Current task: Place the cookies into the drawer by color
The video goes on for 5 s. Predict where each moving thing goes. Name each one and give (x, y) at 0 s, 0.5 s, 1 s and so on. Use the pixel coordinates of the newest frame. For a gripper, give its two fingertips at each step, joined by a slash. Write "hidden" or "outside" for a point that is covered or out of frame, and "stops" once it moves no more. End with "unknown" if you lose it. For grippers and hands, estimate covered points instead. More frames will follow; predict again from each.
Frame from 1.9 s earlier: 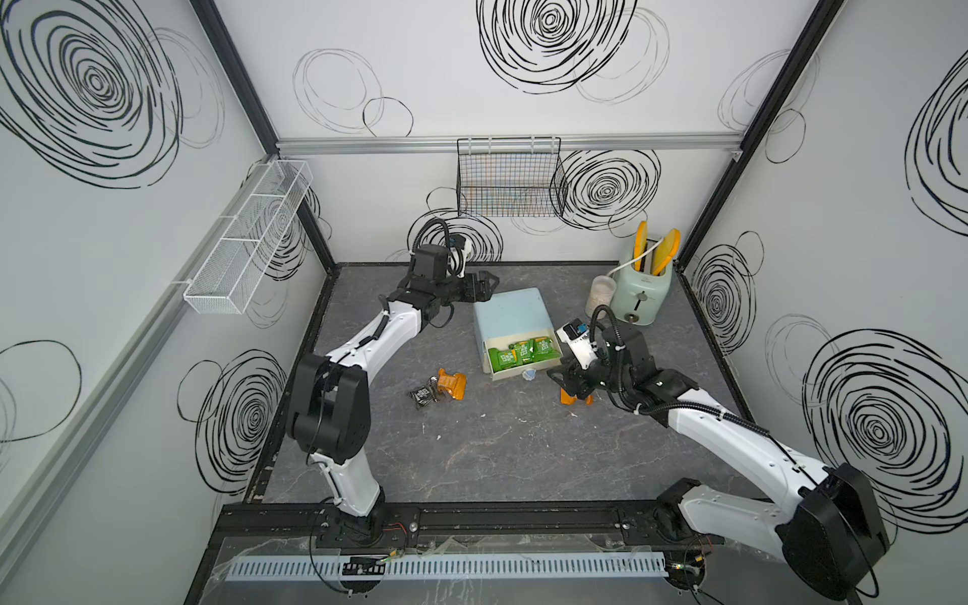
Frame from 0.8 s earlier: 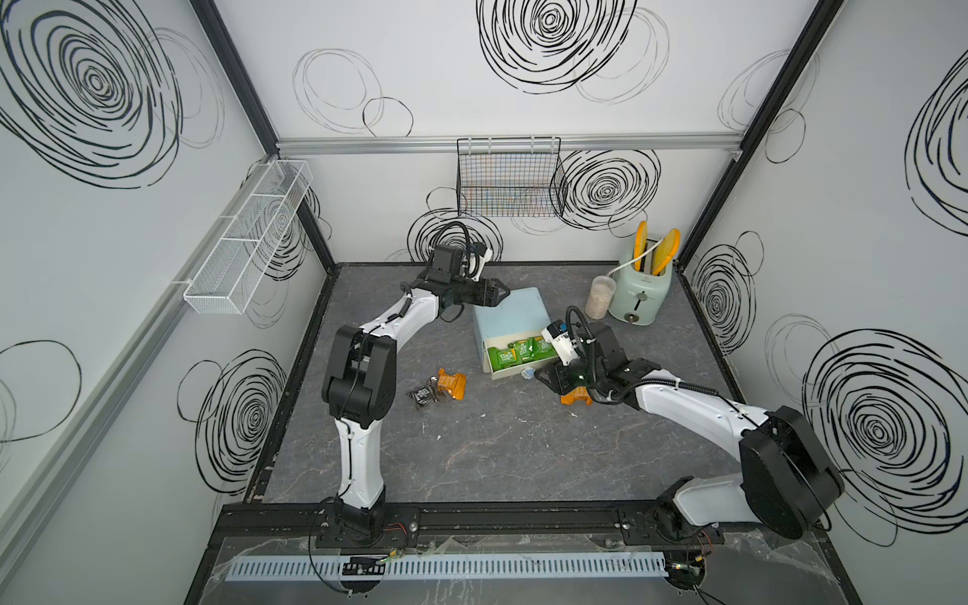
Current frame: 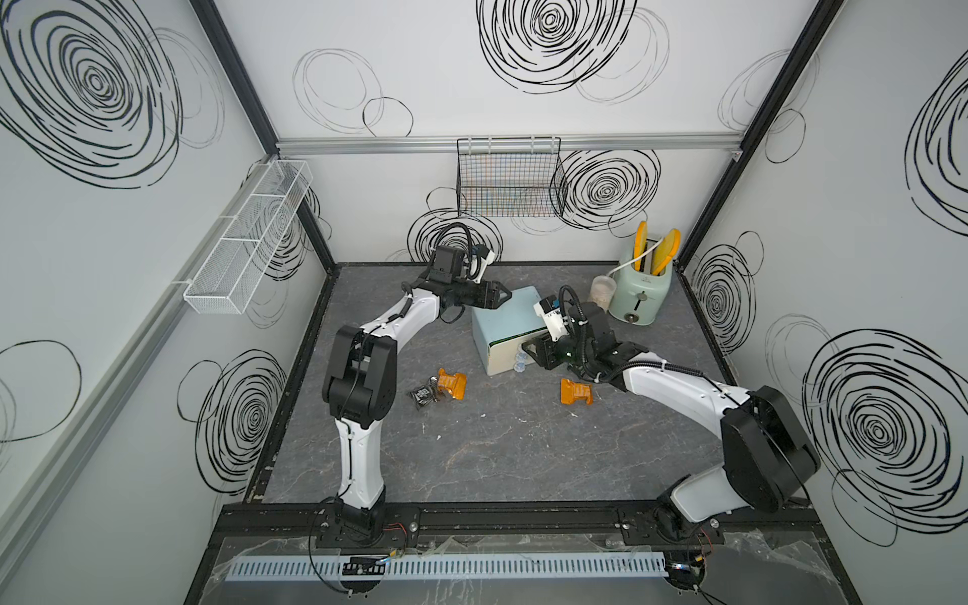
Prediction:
robot's left gripper: (496, 293)/(514, 296) (500, 296)/(518, 299) (476, 279)/(503, 282) (438, 300)/(468, 301) (413, 321)/(442, 319) (409, 318)/(437, 314) stops
robot's right gripper: (523, 346)/(533, 341) (519, 340)/(533, 334) (540, 335)/(559, 327) (544, 366)/(562, 358) (529, 368)/(546, 360) (524, 360)/(538, 354) (521, 357)/(532, 352) (520, 356)/(530, 352) (520, 356)/(528, 353) (524, 361)/(531, 358) (529, 373)/(536, 369)

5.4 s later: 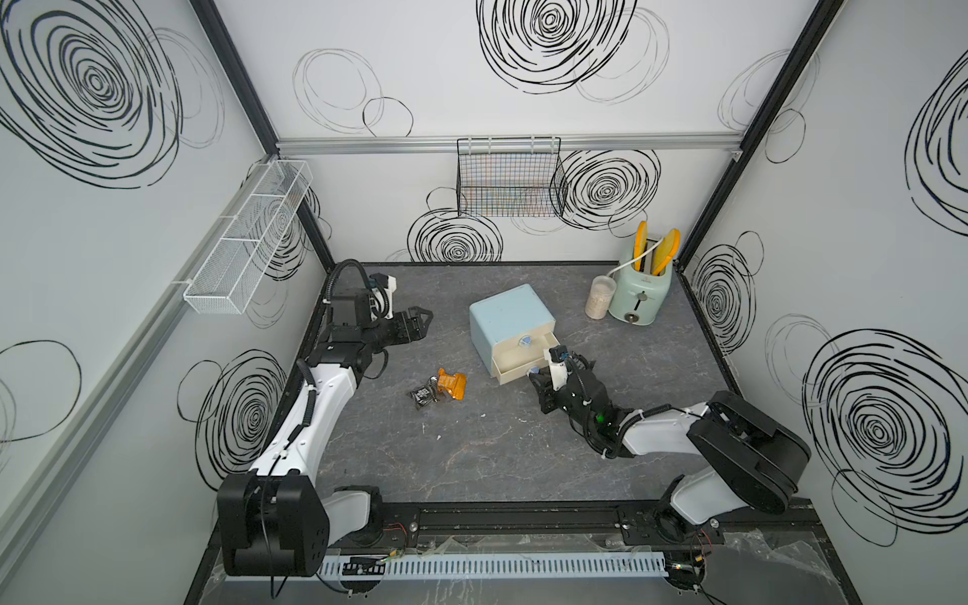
robot's left gripper: (404, 319)/(431, 315) (405, 319)/(432, 315) (405, 319)/(432, 315) (405, 319)/(432, 315) (404, 319)/(431, 314) (404, 319)/(431, 314) (404, 319)/(431, 314) (404, 319)/(431, 314) (401, 344)/(430, 333) (402, 381)/(433, 367) (408, 395)/(434, 384)
robot's right gripper: (530, 376)/(537, 373) (532, 384)/(538, 382) (527, 388)/(543, 380) (526, 377)/(540, 372) (532, 378)/(541, 374) (536, 384)/(545, 380) (534, 386)/(543, 382) (531, 388)/(550, 380) (550, 376)/(575, 368) (583, 362)/(609, 359) (582, 367)/(608, 363)

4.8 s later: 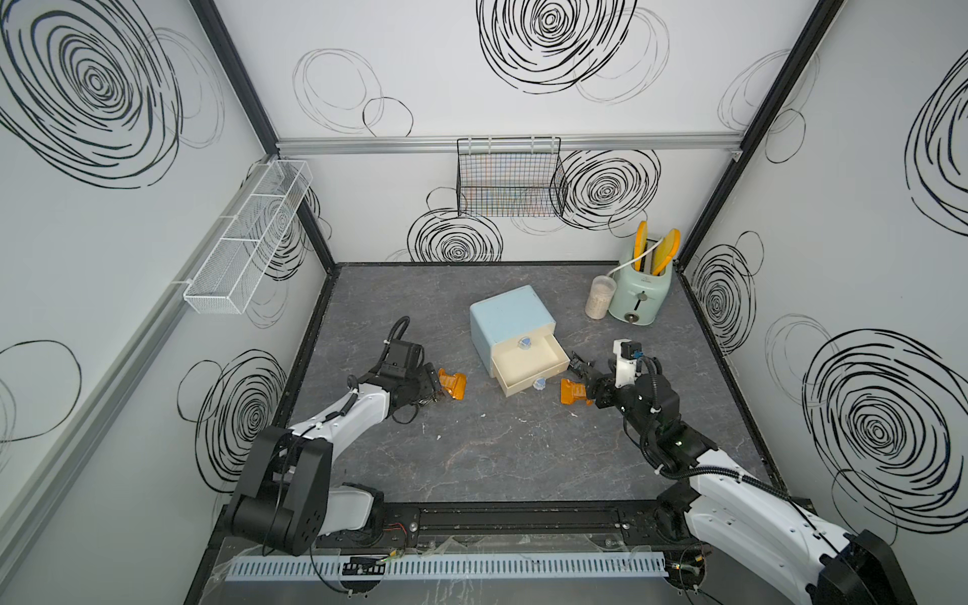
black cookie packet: (425, 395) (428, 393) (432, 391) (431, 389) (443, 374) (477, 342) (523, 354) hidden hidden hidden (517, 371)
robot's left gripper: (405, 393)/(434, 379) (408, 397)/(432, 387) (409, 395)/(433, 387) (410, 393)/(432, 387) (405, 377)/(421, 373) (452, 338)/(468, 335) (506, 358)/(523, 357) (518, 368)/(534, 362) (516, 380)/(532, 373) (510, 377)/(528, 369) (505, 372)/(537, 360)

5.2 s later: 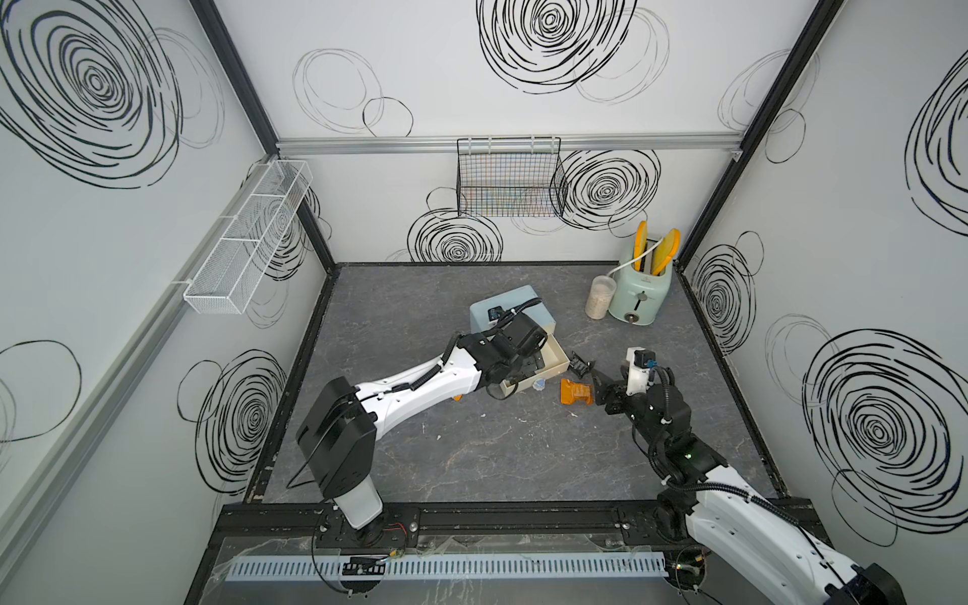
black cookie packet: (581, 365) (581, 365) (581, 365) (581, 365) (581, 365) (580, 366) (586, 353) (594, 339) (568, 345) (550, 350) (547, 352)
robot's left gripper: (501, 363)/(534, 353) (446, 335)/(476, 331) (404, 321)/(436, 321) (398, 329)/(431, 329) (396, 328)/(429, 328) stops
robot's right gripper: (593, 370)/(621, 368) (600, 366)/(624, 369) (591, 367)/(604, 372) (591, 371)/(599, 376) (588, 372)/(594, 377) (587, 372)/(588, 372) (598, 360)/(599, 360) (605, 341)/(606, 342) (578, 345)/(578, 345) (563, 351)/(564, 351) (559, 351)/(560, 352)

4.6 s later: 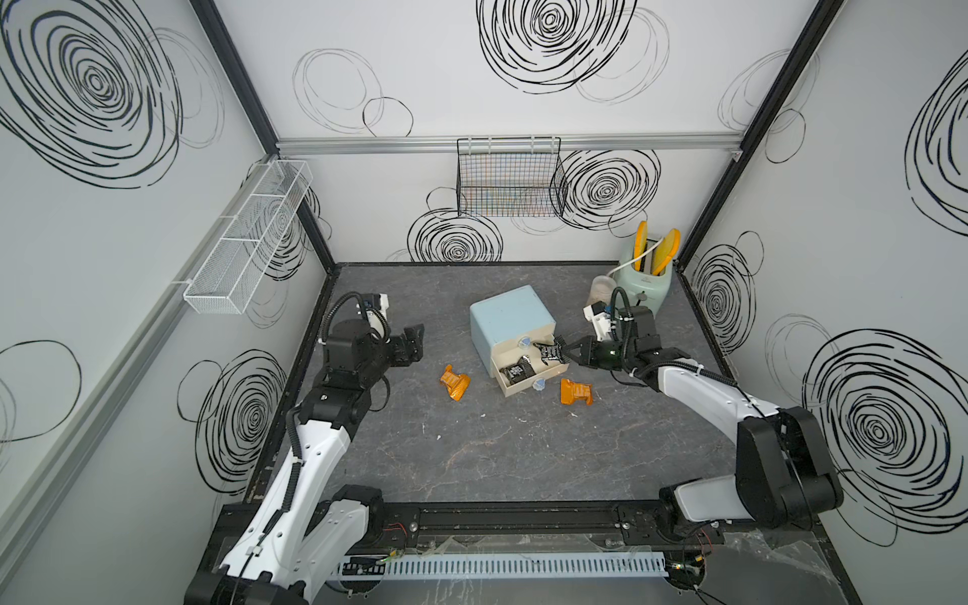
cream middle drawer: (529, 363) (529, 363) (529, 363) (529, 363) (529, 363) (529, 363) (529, 362) (525, 356) (521, 350) (516, 342) (512, 338)
robot's left gripper: (390, 328)/(422, 327) (389, 329)/(421, 327) (388, 328)/(421, 326) (406, 323)/(434, 317) (441, 302)/(467, 296) (471, 291)/(496, 290) (481, 294)/(505, 296) (488, 299)/(510, 301) (488, 302)/(509, 303) stops
robot's right gripper: (562, 351)/(563, 351) (558, 351)/(560, 351) (553, 348)/(562, 350) (562, 344)/(572, 344) (563, 375)/(574, 373) (549, 395)/(561, 391) (538, 398)/(551, 393) (532, 385)/(546, 381) (529, 374)/(543, 371) (525, 357)/(538, 354) (521, 353)/(535, 350)

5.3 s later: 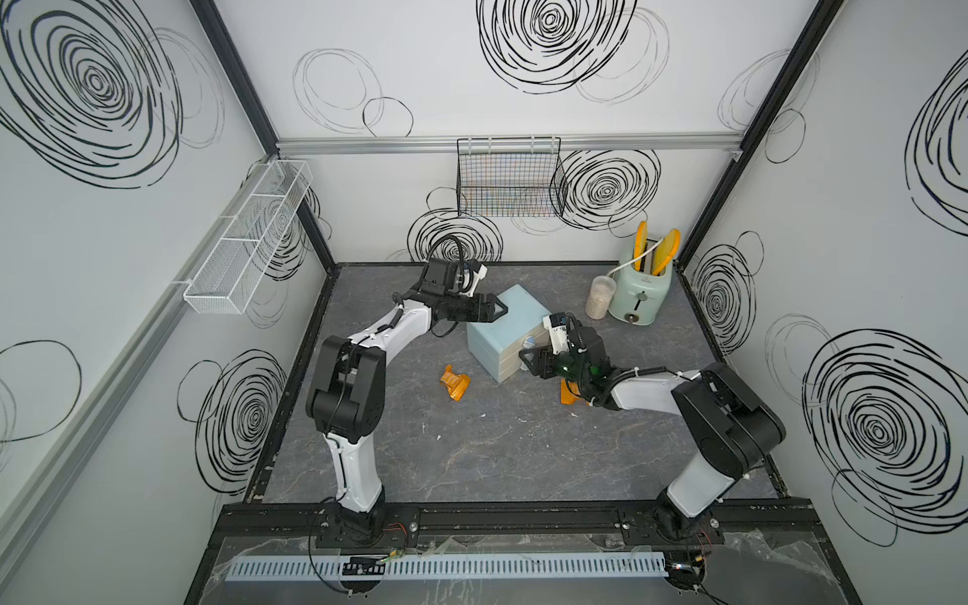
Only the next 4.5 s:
robot's right gripper: (520, 353)/(535, 351) (524, 365)/(541, 359) (523, 378)/(539, 372) (517, 374)/(533, 368) (517, 372)/(529, 367) (518, 367)/(530, 363) (522, 367)/(528, 365) (520, 372)/(533, 368) (516, 367)/(530, 363) (518, 363)/(528, 360)

